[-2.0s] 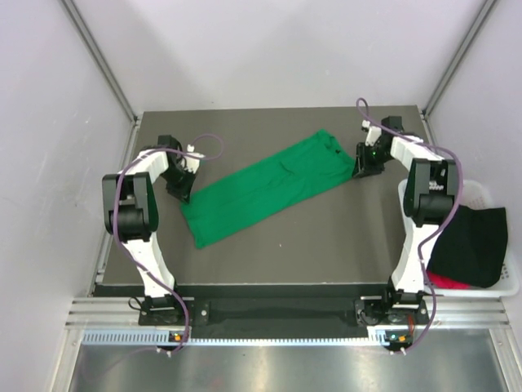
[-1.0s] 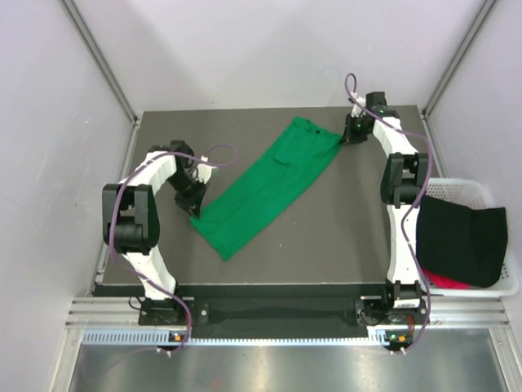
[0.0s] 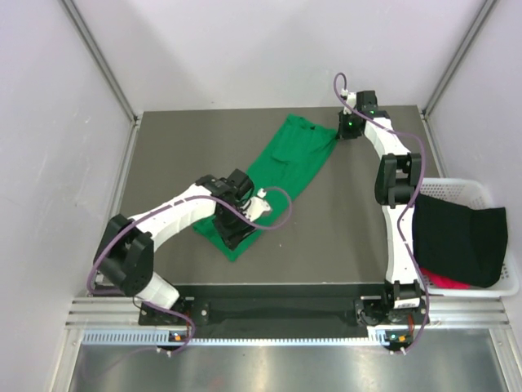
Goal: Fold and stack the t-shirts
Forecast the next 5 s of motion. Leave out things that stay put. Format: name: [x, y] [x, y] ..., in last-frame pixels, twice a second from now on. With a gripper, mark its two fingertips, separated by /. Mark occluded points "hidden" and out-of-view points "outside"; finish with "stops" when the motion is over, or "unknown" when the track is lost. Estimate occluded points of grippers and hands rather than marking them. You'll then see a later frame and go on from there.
green t-shirt: [266, 186] [266, 186] [269, 188] [282, 194] [288, 198] [289, 198] [289, 198] [289, 198] [289, 197] [290, 193] [291, 188]
robot's left gripper: [226, 237]/[233, 249] [231, 249]/[238, 262] [241, 261]/[241, 261] [283, 269]/[283, 269] [297, 267]/[299, 276] [262, 187]/[273, 202] [231, 221]/[243, 222] [234, 246]/[242, 244] [240, 255]/[245, 254] [246, 259]/[246, 259] [245, 231]/[245, 231]
robot's right gripper: [337, 139]/[337, 139] [337, 139]/[337, 139] [336, 138]/[336, 138] [335, 134]/[335, 134] [333, 131]/[344, 129] [337, 149]/[347, 148] [326, 247]/[333, 252] [313, 259]/[321, 264] [295, 272]/[303, 277] [292, 273]/[293, 273] [298, 243]/[298, 243]

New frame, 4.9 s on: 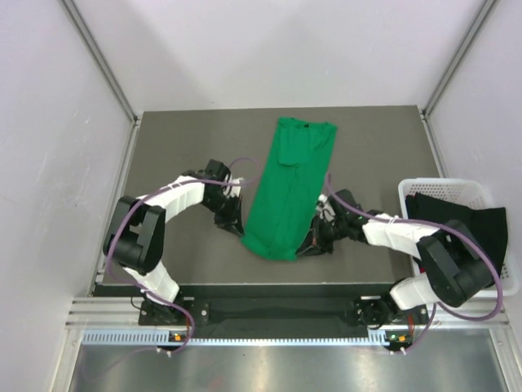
green t-shirt: [290, 190] [293, 178] [294, 174] [295, 172] [295, 170] [295, 170] [295, 170] [295, 170] [295, 170] [296, 169] [301, 160]
robot's left gripper: [244, 236]/[244, 236] [253, 203]/[253, 203] [261, 188]/[261, 188] [266, 176]/[266, 176] [265, 172]/[267, 172] [251, 175]/[263, 177] [242, 199]/[255, 198] [247, 209]/[259, 206] [252, 209]/[261, 206] [258, 209]/[258, 209] [265, 180]/[265, 180]
robot's right gripper: [296, 253]/[296, 253] [312, 216]/[312, 216] [319, 197]/[319, 197] [321, 190]/[321, 190] [321, 182]/[322, 183] [321, 193]/[326, 197] [313, 217]/[320, 224] [310, 221]/[317, 228] [308, 218]/[313, 223] [308, 219]/[308, 219] [328, 198]/[328, 198]

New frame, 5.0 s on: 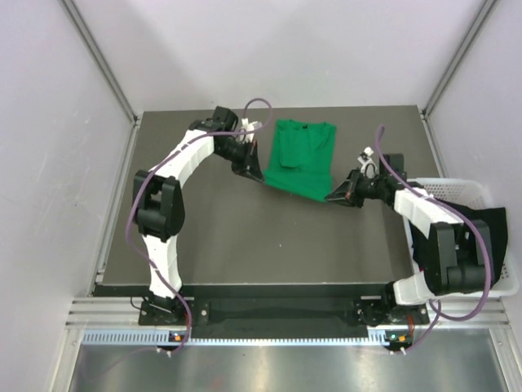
green t-shirt: [301, 159] [301, 165] [303, 164] [303, 160] [301, 157] [301, 157] [301, 157] [301, 157] [299, 158] [246, 165] [217, 191]
robot's left gripper: [264, 181]/[264, 181] [268, 180]/[268, 180] [272, 162]/[272, 162] [273, 143]/[273, 143] [263, 126]/[276, 128] [239, 143]/[254, 138] [260, 147]/[270, 141] [276, 151]/[279, 150] [273, 154]/[273, 154] [223, 162]/[223, 162] [190, 199]/[190, 199]
robot's right gripper: [326, 199]/[326, 199] [334, 198]/[334, 198] [337, 155]/[337, 155] [334, 138]/[334, 138] [327, 124]/[332, 131] [330, 125]/[332, 130] [326, 136]/[328, 141] [323, 148]/[326, 152] [328, 151]/[331, 154] [349, 147]/[354, 145] [352, 157]/[358, 154]

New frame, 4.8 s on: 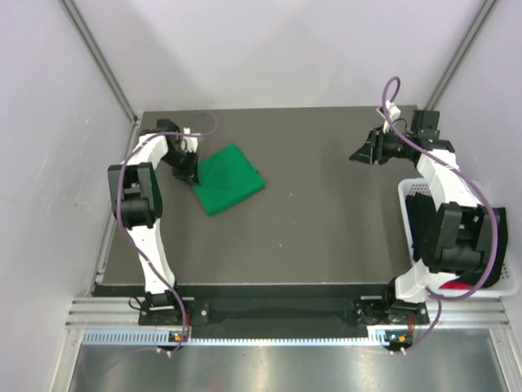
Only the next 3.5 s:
green t-shirt: [228, 180] [196, 214] [157, 233] [145, 234] [145, 238] [142, 239] [139, 240] [138, 240]
robot's left gripper: [199, 185]/[199, 185] [166, 219]/[166, 219] [125, 234]/[125, 234] [115, 231]/[115, 231] [115, 236]/[115, 236] [111, 241]/[111, 241] [109, 240]/[109, 240] [117, 181]/[130, 191]
robot's right gripper: [351, 158]/[356, 156] [352, 164]/[357, 161] [352, 168]/[358, 166] [352, 171]/[357, 168] [351, 172]/[357, 170] [350, 174]/[355, 172] [350, 174]/[355, 172] [346, 177]/[352, 175]

